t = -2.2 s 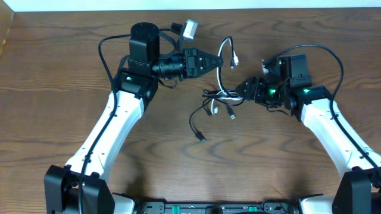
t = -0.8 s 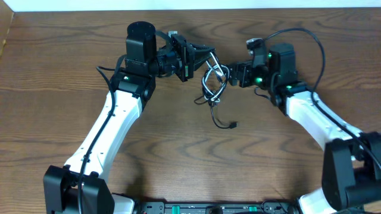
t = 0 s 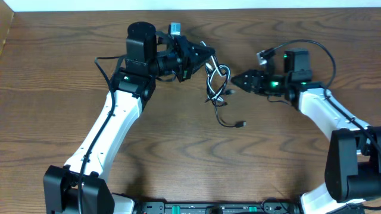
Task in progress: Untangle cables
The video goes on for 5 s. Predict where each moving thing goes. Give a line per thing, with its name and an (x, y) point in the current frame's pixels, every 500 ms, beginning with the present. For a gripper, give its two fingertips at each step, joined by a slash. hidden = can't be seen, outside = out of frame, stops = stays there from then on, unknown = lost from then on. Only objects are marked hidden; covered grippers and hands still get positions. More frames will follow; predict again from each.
black cable: (218, 87) (212, 97) (211, 96) (226, 92) (242, 83) (239, 82) (230, 85) (222, 91) (225, 90) (221, 88) (210, 85)
white cable: (216, 77) (208, 85) (207, 83) (219, 83) (234, 81) (236, 80) (231, 82) (222, 87) (223, 87) (218, 84) (208, 80)
robot's left gripper: (213, 54)/(214, 53) (205, 60)/(206, 59) (204, 59)/(204, 58) (188, 79)/(188, 78) (181, 104)/(183, 104) (187, 90)/(200, 90) (192, 79)/(204, 79) (193, 86)/(203, 83) (204, 76)/(213, 74) (219, 79)/(220, 79) (201, 73)/(202, 73)
robot's right gripper: (233, 80)/(242, 83) (225, 85)/(231, 87) (206, 85)/(214, 86) (236, 90)/(236, 90) (265, 71)/(265, 71) (253, 67)/(253, 67) (241, 72)/(241, 72) (230, 77)/(230, 77) (229, 78)/(229, 78) (231, 81)/(231, 81) (271, 93)/(271, 93)

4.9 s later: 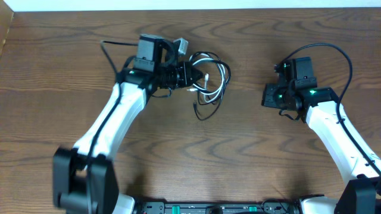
black cable: (211, 83) (207, 93) (215, 103) (217, 109) (222, 113) (233, 108) (233, 108) (235, 117) (233, 119) (232, 118) (227, 119)
white cable: (209, 78) (206, 88) (215, 99) (218, 105) (223, 107) (232, 107) (233, 107) (235, 114) (233, 117) (231, 117) (227, 118)
robot's left gripper: (202, 74)/(202, 74) (198, 83)/(198, 83) (207, 94)/(208, 94) (214, 99)/(214, 99) (215, 104)/(216, 104) (221, 98)/(222, 98) (214, 103)/(215, 103) (211, 109)/(218, 110) (202, 99)/(214, 100) (197, 105)/(206, 104) (199, 112)/(200, 111)
robot's right gripper: (267, 95)/(267, 95) (245, 76)/(257, 72) (226, 78)/(237, 71) (210, 87)/(220, 80) (221, 89)/(229, 86) (237, 94)/(250, 95) (243, 96)/(255, 97) (238, 98)/(252, 97) (241, 95)/(257, 96) (247, 93)/(265, 95) (247, 93)/(264, 94)

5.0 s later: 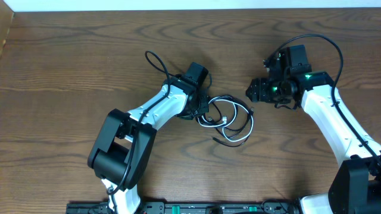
black cable: (227, 119) (227, 119) (227, 119) (228, 120) (232, 121) (236, 122) (238, 123) (239, 123) (224, 118) (206, 111) (208, 117)
white cable: (227, 118) (227, 118) (227, 118) (228, 118) (232, 119) (236, 120) (238, 121) (239, 121) (224, 117) (206, 111) (208, 118)
robot's left gripper: (199, 112)/(200, 111) (210, 82)/(211, 82) (199, 105)/(204, 103) (195, 120)/(202, 117) (199, 118)/(206, 115) (209, 112)/(216, 110) (211, 109)/(217, 107) (214, 109)/(216, 109) (225, 92)/(226, 92) (219, 83)/(220, 83) (207, 82)/(207, 82)
robot's right gripper: (247, 93)/(264, 94) (232, 85)/(246, 83) (238, 84)/(253, 85) (239, 85)/(255, 86) (241, 87)/(256, 88) (241, 87)/(257, 88) (241, 87)/(257, 88) (241, 88)/(257, 89) (236, 82)/(251, 83) (234, 69)/(243, 67) (233, 78)/(244, 77)

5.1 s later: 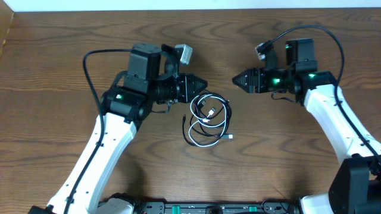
black cable: (208, 118) (208, 118) (206, 118) (204, 118) (206, 110) (211, 100) (217, 94) (237, 113) (237, 113) (235, 112) (228, 109)
white cable: (208, 119) (208, 119) (206, 119) (204, 118) (206, 109) (210, 95) (218, 87) (246, 105) (246, 104) (244, 100) (237, 88)
robot's left gripper: (206, 85)/(207, 85) (199, 95)/(202, 95) (197, 96)/(202, 96) (196, 98)/(202, 98) (200, 94)/(206, 93) (203, 83)/(212, 83) (219, 76)/(229, 76) (217, 79)/(232, 78) (206, 86)/(222, 85) (202, 87)/(219, 86) (202, 88)/(219, 87)
robot's right gripper: (233, 80)/(245, 80) (229, 103)/(235, 104) (224, 119)/(229, 120) (224, 117)/(224, 117) (223, 85)/(223, 85) (223, 91)/(223, 91) (222, 92)/(224, 91) (226, 89)/(246, 86) (250, 84)/(271, 88) (234, 84)/(247, 85) (229, 71)/(229, 71)

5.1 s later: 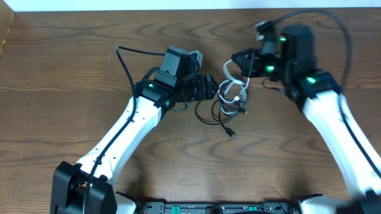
black cable: (226, 108) (229, 112) (235, 115) (235, 115) (235, 115) (232, 114) (229, 108) (227, 102) (225, 95) (226, 88) (241, 88)
white cable: (236, 84) (238, 94) (239, 105) (239, 105) (238, 105) (235, 103) (235, 98) (235, 93) (234, 87) (234, 78) (250, 80)
robot's left gripper: (202, 88)/(219, 87) (204, 91)/(221, 90) (218, 108)/(233, 109) (237, 110)/(252, 116) (247, 110)/(262, 118) (251, 111)/(263, 118) (252, 118)/(253, 118) (251, 101)/(252, 101) (230, 84)/(231, 84) (230, 72)/(231, 72) (234, 73)/(234, 73)
robot's right gripper: (232, 57)/(232, 57) (252, 54)/(252, 54) (259, 63)/(262, 64) (288, 68)/(300, 73) (292, 71)/(304, 75) (292, 71)/(304, 75) (292, 73)/(305, 77) (284, 72)/(296, 75) (251, 74)/(261, 75) (230, 75)/(239, 75) (234, 70)/(237, 71)

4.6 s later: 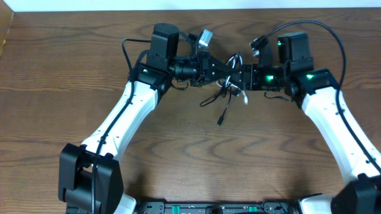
black cable: (226, 87) (245, 88) (264, 89) (287, 92) (303, 97) (253, 85) (232, 92) (233, 92) (232, 92) (232, 92) (240, 94)
white cable: (234, 76) (254, 81) (274, 85) (295, 92) (302, 98) (246, 79) (242, 86) (243, 85) (243, 84) (241, 84) (254, 91)
robot's left gripper: (232, 72)/(233, 72) (233, 73)/(234, 73) (211, 89)/(212, 89) (177, 93)/(178, 93) (170, 93)/(171, 93) (180, 84)/(191, 84) (199, 85)/(215, 87) (209, 97)/(223, 103) (229, 98)/(240, 109) (232, 104)/(234, 106) (207, 99)/(208, 100)
robot's right gripper: (228, 77)/(236, 77) (239, 69)/(239, 69) (302, 66)/(302, 66) (341, 79)/(341, 79) (277, 72)/(277, 72) (244, 61)/(244, 61) (239, 69)/(239, 69) (240, 71)/(240, 71) (240, 72)/(240, 72) (242, 72)/(242, 72) (305, 71)/(305, 71)

